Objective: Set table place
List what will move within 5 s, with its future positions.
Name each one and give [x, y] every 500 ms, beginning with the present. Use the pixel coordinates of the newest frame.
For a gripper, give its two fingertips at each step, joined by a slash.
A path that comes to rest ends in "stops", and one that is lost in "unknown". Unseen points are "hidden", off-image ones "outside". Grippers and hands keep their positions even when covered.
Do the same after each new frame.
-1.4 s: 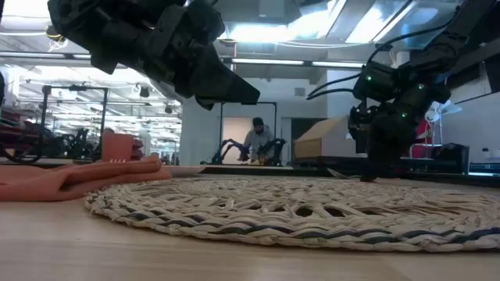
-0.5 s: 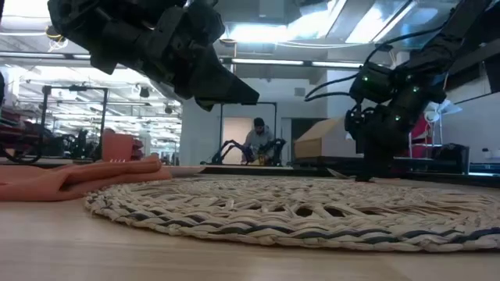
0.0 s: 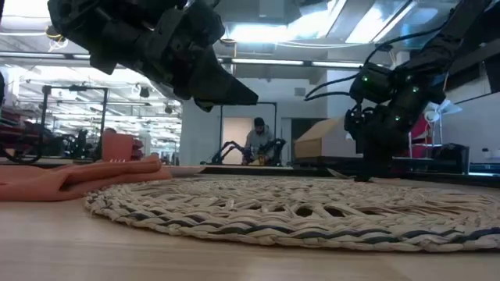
left gripper: [257, 96]/[255, 104] [257, 106]/[254, 112] [256, 116]/[253, 121] [255, 126]/[252, 130] [253, 130]/[249, 134] stops
right gripper: [357, 180]/[366, 181] [364, 181]/[372, 182] [371, 181]/[378, 182] [378, 182]/[384, 183] [379, 182]/[385, 183] [381, 183]/[387, 183] [389, 174]/[399, 175] [387, 179]/[394, 182] [381, 181]/[389, 184] stops

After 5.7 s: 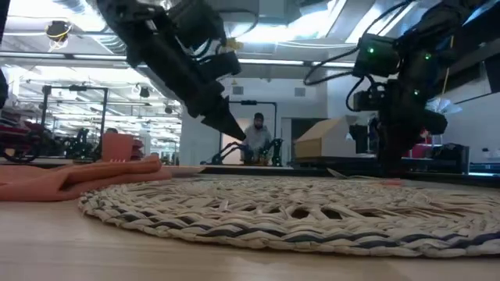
knife with orange handle: [345, 181] [339, 179] [334, 178] [334, 174] [353, 154] [386, 128] [384, 123] [383, 118] [363, 102] [375, 124] [379, 132]
left gripper: [246, 137]/[242, 140] [245, 156]/[241, 160] [245, 172]/[240, 175] [249, 168]/[244, 171] [260, 146]/[255, 150] [263, 127]/[259, 131] [263, 125]/[259, 129] [264, 123]/[259, 128] [263, 120]/[258, 125] stops
right gripper: [384, 173]/[393, 176] [379, 178]/[386, 180] [375, 181]/[381, 183] [377, 179]/[383, 181] [407, 162]/[411, 165] [442, 134]/[447, 137] [424, 126]/[429, 130] [406, 117]/[411, 122] [380, 122]/[378, 109] [397, 149]/[402, 141] [409, 164]/[406, 156]

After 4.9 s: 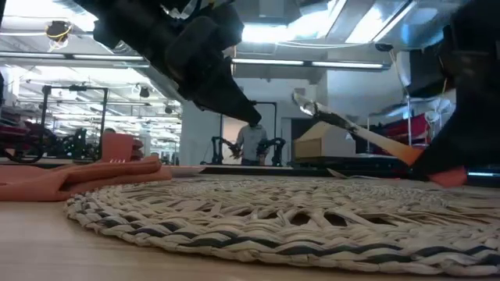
knife with orange handle: [383, 141] [365, 165] [358, 194] [358, 194] [358, 194] [358, 194] [350, 193] [341, 192] [339, 192] [353, 194] [317, 194]
round woven placemat: [300, 219] [300, 219] [300, 219] [300, 219] [300, 219] [300, 219] [295, 217] [289, 216] [288, 216] [297, 218] [298, 218]
left gripper: [261, 118]/[255, 123] [260, 117]/[255, 122] [251, 123]/[246, 128] [236, 134]/[230, 139] [216, 153]/[210, 158] [221, 172]/[215, 177] [213, 180]/[207, 184] [211, 164]/[205, 169] [208, 180]/[202, 184] [216, 181]/[209, 185] [216, 181]/[209, 185]
right gripper: [418, 176]/[414, 169] [401, 147]/[394, 128] [374, 149]/[370, 133] [329, 158]/[333, 158] [293, 167]/[301, 171] [293, 163]/[301, 166] [299, 148]/[307, 151] [286, 151]/[294, 154] [276, 179]/[285, 181] [270, 180]/[279, 183] [283, 181]/[291, 184]

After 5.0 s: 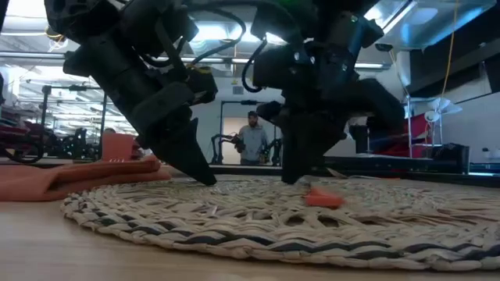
knife with orange handle: [317, 194] [311, 195] [312, 197] [312, 197] [340, 200] [384, 204] [387, 203] [383, 201] stops
right gripper: [283, 181]/[291, 184] [301, 187]/[312, 189] [312, 185]/[325, 186] [300, 179]/[313, 180] [309, 192]/[323, 194] [336, 177]/[352, 177] [353, 134]/[366, 135] [362, 132]/[376, 135] [372, 171]/[392, 174] [408, 227]/[437, 232] [412, 228]/[443, 233]

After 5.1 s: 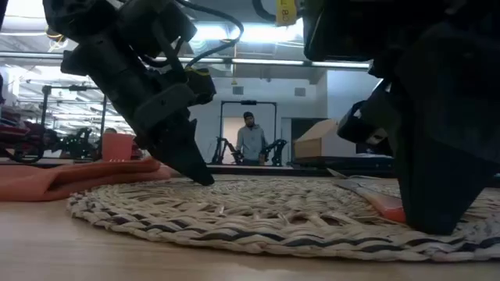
knife with orange handle: [383, 201] [383, 201] [367, 194] [362, 190] [362, 190] [362, 190] [375, 190] [379, 190] [396, 192] [405, 193] [389, 192]
round woven placemat: [299, 214] [299, 214] [299, 214] [299, 215] [298, 215] [298, 215] [299, 215] [299, 215] [296, 226] [295, 231] [298, 221]
left gripper: [214, 182]/[207, 186] [213, 182]/[206, 186] [211, 182]/[203, 186] [210, 183]/[202, 187] [209, 183]/[202, 187] [209, 183]/[202, 187] [209, 183]/[202, 187] [209, 183]/[202, 187] [208, 184]/[201, 188] [228, 170]/[221, 175] [232, 173]/[225, 177]
right gripper: [412, 228]/[445, 233] [412, 228]/[445, 233] [380, 202]/[402, 206] [351, 163]/[364, 166] [346, 171]/[358, 174] [341, 177]/[353, 179] [350, 189]/[363, 192] [317, 182]/[326, 185] [331, 145]/[337, 147] [352, 121]/[357, 123] [358, 124]/[362, 126]

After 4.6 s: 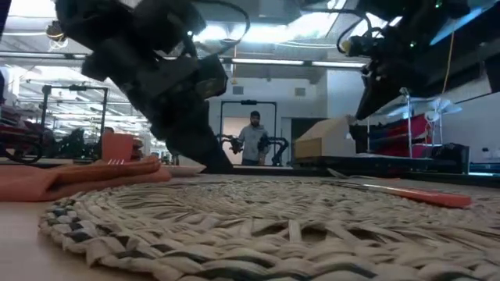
knife with orange handle: [406, 194] [385, 191] [366, 189] stops
round woven placemat: [295, 231] [299, 219] [300, 207] stops
fork with orange handle: [363, 176] [363, 176] [363, 176] [363, 176] [363, 176] [363, 176] [363, 176] [363, 176] [363, 176] [362, 176] [362, 163]
left gripper: [233, 167]/[227, 172] [231, 174]/[225, 178] [233, 174]/[227, 177] [241, 157]/[235, 161] [245, 146]/[240, 151] stops
right gripper: [356, 117]/[361, 119] [358, 125]/[363, 127] [353, 131]/[358, 133] [350, 139]/[356, 141] [352, 149]/[358, 151] [352, 158]/[361, 159] [353, 166]/[367, 167] [359, 174]/[373, 174] [364, 178]/[374, 178] [363, 177]/[369, 177] [360, 162]/[366, 162]

